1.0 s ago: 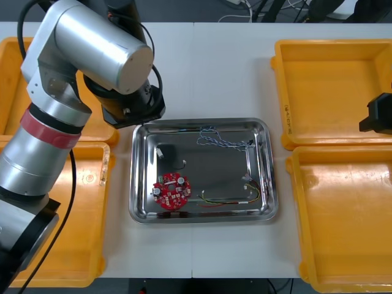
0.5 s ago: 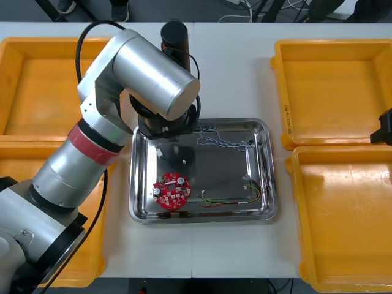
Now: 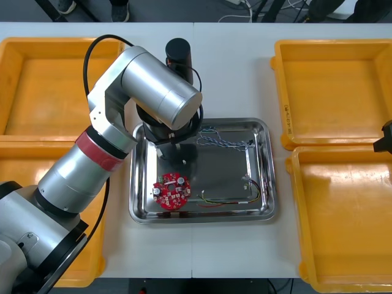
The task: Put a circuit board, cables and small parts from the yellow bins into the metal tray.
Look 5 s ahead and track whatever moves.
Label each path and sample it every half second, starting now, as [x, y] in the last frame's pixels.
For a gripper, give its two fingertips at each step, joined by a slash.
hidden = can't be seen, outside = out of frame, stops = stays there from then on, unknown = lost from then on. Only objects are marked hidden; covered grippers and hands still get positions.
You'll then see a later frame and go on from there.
left gripper: [175, 137]/[178, 137] [170, 144]/[173, 143] [166, 147]/[175, 145] [164, 142]/[175, 138] [140, 117]/[150, 112] [108, 117]/[114, 108] [75, 123]/[75, 110] [56, 133]/[53, 119] [44, 145]/[40, 132] [38, 155]/[33, 142] [34, 159]/[30, 145]
right gripper: [375, 148]/[384, 128] [379, 151]/[388, 132] [379, 153]/[388, 135] [381, 151]/[391, 134] [381, 154]/[391, 138] stops

